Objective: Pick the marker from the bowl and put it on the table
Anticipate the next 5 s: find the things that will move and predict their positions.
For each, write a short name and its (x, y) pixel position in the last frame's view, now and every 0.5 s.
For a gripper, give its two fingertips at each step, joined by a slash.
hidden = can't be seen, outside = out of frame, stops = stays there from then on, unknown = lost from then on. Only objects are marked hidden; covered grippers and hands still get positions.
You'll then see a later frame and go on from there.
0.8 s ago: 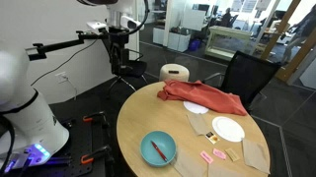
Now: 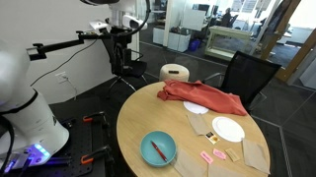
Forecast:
gripper: (125, 73)/(119, 65) (140, 79)/(138, 68) (154, 95)/(157, 80) (155, 113)/(163, 98) (145, 130)/(157, 116) (143, 136)/(156, 122) (145, 140)/(158, 127) (145, 147)/(159, 136) (146, 156)/(159, 145) (150, 160)/(163, 148) (151, 161)/(163, 150)

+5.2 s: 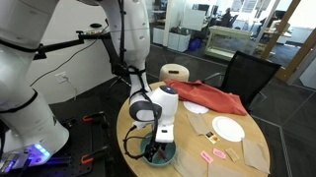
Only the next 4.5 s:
red marker pen: (159, 151) (159, 151) (159, 153) (161, 142) (163, 130) (165, 116) (169, 109) (177, 116) (180, 127) (182, 135)
gripper: (151, 161)/(163, 150) (154, 160)/(161, 154) (158, 158)/(160, 156) (161, 152)/(163, 150) (163, 139)/(165, 137) (167, 116)/(168, 114) (170, 109)/(171, 107) (180, 120)/(180, 118) (183, 129)/(183, 127) (186, 129)/(187, 123)

